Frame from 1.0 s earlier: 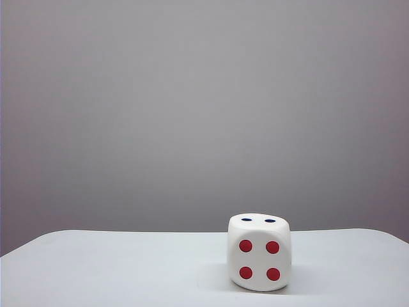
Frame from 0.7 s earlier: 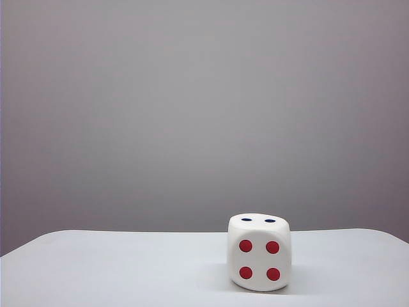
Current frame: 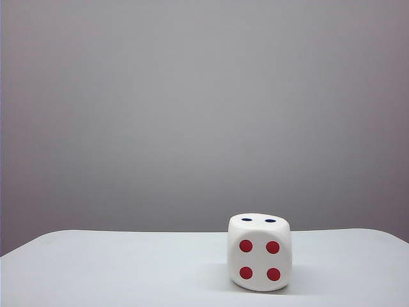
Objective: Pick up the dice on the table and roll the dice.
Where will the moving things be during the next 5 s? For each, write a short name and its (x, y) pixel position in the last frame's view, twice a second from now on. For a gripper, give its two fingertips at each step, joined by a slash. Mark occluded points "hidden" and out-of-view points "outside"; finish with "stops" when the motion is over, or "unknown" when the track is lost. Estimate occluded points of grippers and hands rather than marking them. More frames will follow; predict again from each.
white dice with red and blue pips: (259, 252) (259, 252) (259, 252) (259, 252) (259, 252) (259, 250) (243, 221) (231, 192) (229, 230) (100, 257) (9, 264)
robot's left gripper: outside (12, 49)/(12, 49) (66, 79)/(66, 79) (130, 129)/(130, 129) (138, 135)/(138, 135) (139, 134)/(139, 134) (140, 134)/(140, 134) (141, 131)/(141, 131) (149, 115)/(149, 115) (134, 113)/(134, 113) outside
robot's right gripper: outside outside (357, 99)/(359, 100) (294, 175)/(321, 190) (272, 218)/(313, 245) (248, 215)/(283, 240) (259, 219)/(265, 223) (235, 164)/(239, 170) (227, 35)/(251, 71) outside (265, 64)/(293, 110)

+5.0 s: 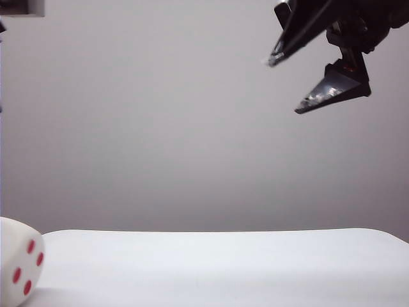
white dice with red and blue pips: (6, 263) (17, 262) stops
robot's right gripper: (264, 61)/(291, 109) (249, 34)/(271, 91) (228, 18)/(239, 57) outside outside outside outside outside outside outside outside

